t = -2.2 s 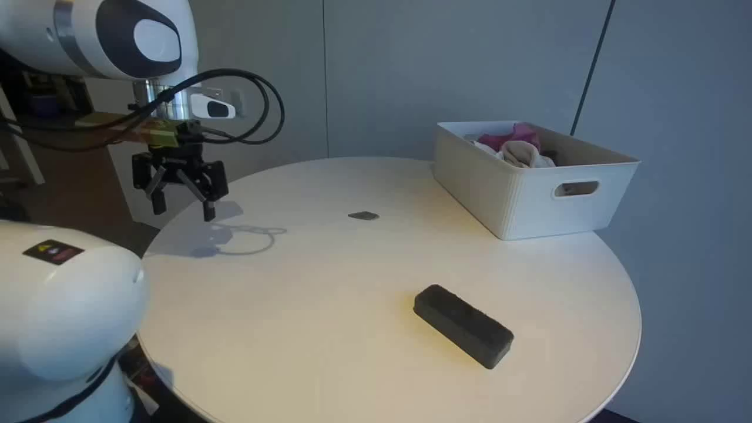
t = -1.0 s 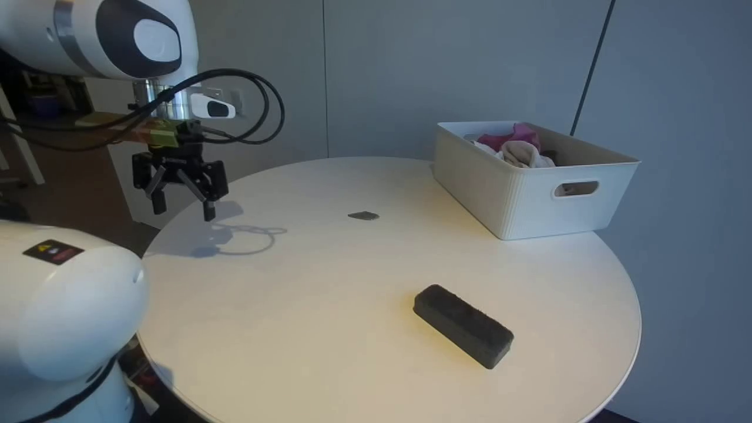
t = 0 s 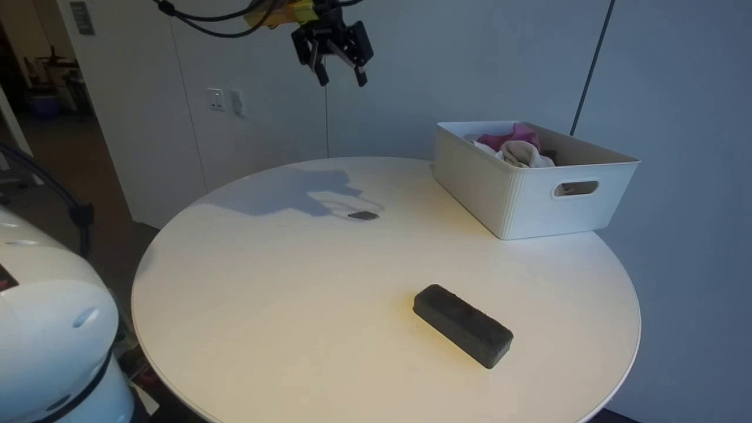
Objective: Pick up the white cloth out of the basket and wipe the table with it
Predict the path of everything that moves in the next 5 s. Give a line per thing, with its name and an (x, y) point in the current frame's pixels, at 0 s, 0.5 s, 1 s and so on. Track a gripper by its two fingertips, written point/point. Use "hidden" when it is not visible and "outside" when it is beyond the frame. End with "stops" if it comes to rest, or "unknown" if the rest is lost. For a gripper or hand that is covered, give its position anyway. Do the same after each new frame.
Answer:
gripper: (363, 84)/(327, 84) (420, 67)/(392, 67) (433, 70)/(408, 70) (436, 82)/(413, 80) (481, 94)/(462, 88) (504, 122)/(488, 113) (520, 143)/(506, 133) (525, 165)/(514, 154) (522, 167)/(515, 160) (518, 167)/(518, 167) (524, 131)/(522, 130)

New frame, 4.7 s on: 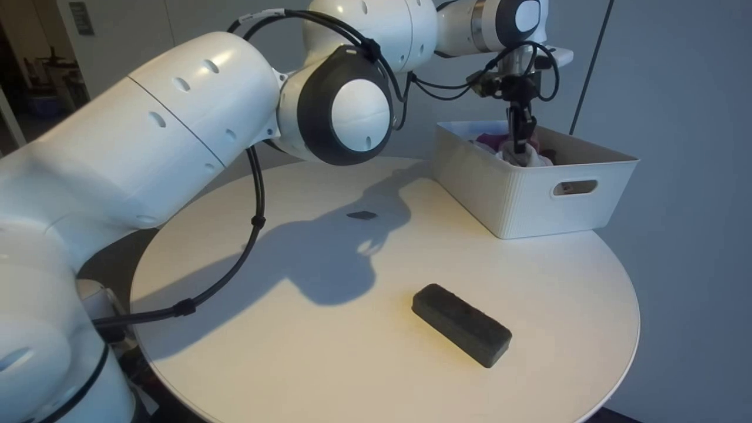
white cloth: (515, 160) (515, 160) (515, 160) (515, 160) (515, 160) (515, 159) (517, 146) (505, 119) (465, 82) (432, 89) (402, 144)
gripper: (521, 154)/(520, 153) (524, 131)/(520, 127) (522, 147)/(514, 136) (520, 153)/(518, 138) (515, 168)/(516, 157) (515, 168)/(515, 165) (518, 153)/(518, 151) (505, 81)/(505, 80) (471, 11)/(469, 11) outside (408, 91)/(405, 90)

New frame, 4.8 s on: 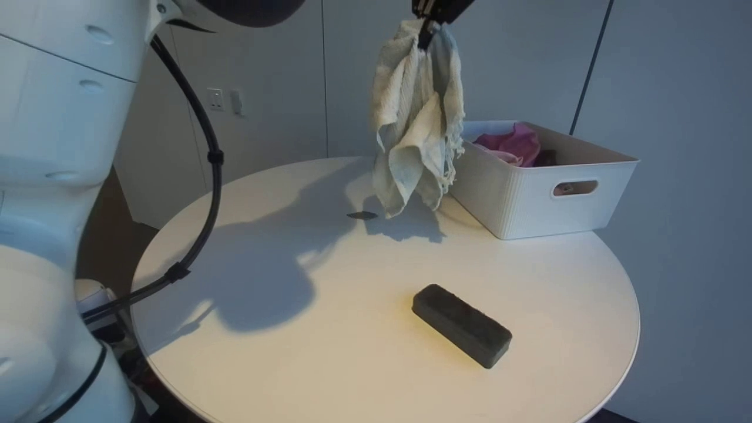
white cloth: (418, 118) (379, 185) (376, 200) (376, 211) (376, 221) (377, 221) (378, 221) (379, 222) (379, 224) (376, 215) (373, 202)
gripper: (421, 50)/(418, 50) (378, 139)/(375, 138) (343, 187)/(340, 186) (365, 207)/(362, 206) (376, 212)/(368, 208) (379, 213)/(366, 206) (396, 195)/(365, 180) (402, 233)/(374, 212) (390, 239)/(376, 227) (376, 231)/(369, 228) (378, 210)/(373, 208)

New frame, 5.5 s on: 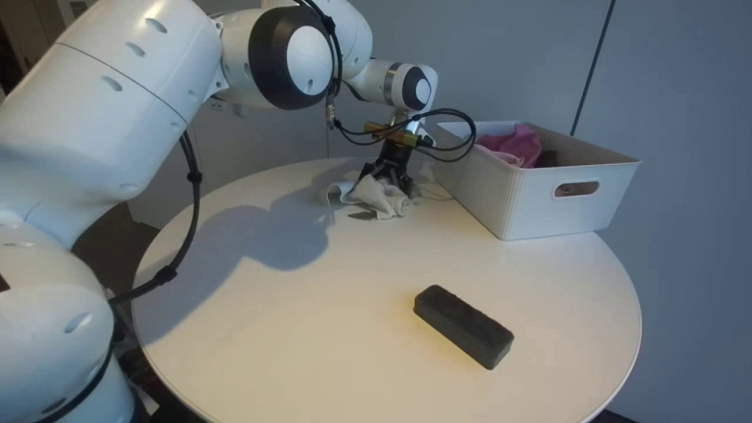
white cloth: (374, 196) (370, 209) (367, 223) (363, 234) (344, 217) (362, 202) (381, 192) (383, 196) (370, 220) (353, 238) (364, 201)
gripper: (379, 208)/(375, 206) (392, 226)/(388, 223) (378, 248)/(372, 245) (369, 249)/(362, 247) (346, 226)/(340, 225) (370, 209)/(365, 208) (392, 198)/(388, 197) (398, 200)/(393, 198) (380, 225)/(376, 223) (359, 254)/(354, 251) (379, 213)/(373, 211)

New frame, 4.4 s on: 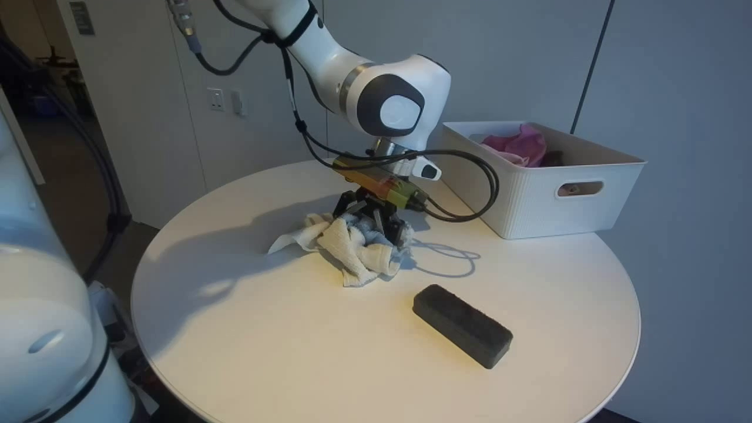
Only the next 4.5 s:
white cloth: (350, 246) (362, 208) (374, 171) (417, 138) (478, 100) (510, 104) (506, 146) stops
gripper: (360, 250)/(355, 247) (379, 227)/(373, 225) (382, 157)/(376, 157) (423, 113)/(418, 114) (492, 65)/(487, 66) (539, 80)/(534, 80) (527, 135)/(512, 134) (505, 94)/(475, 94) (441, 116)/(410, 106) (369, 171)/(338, 148)

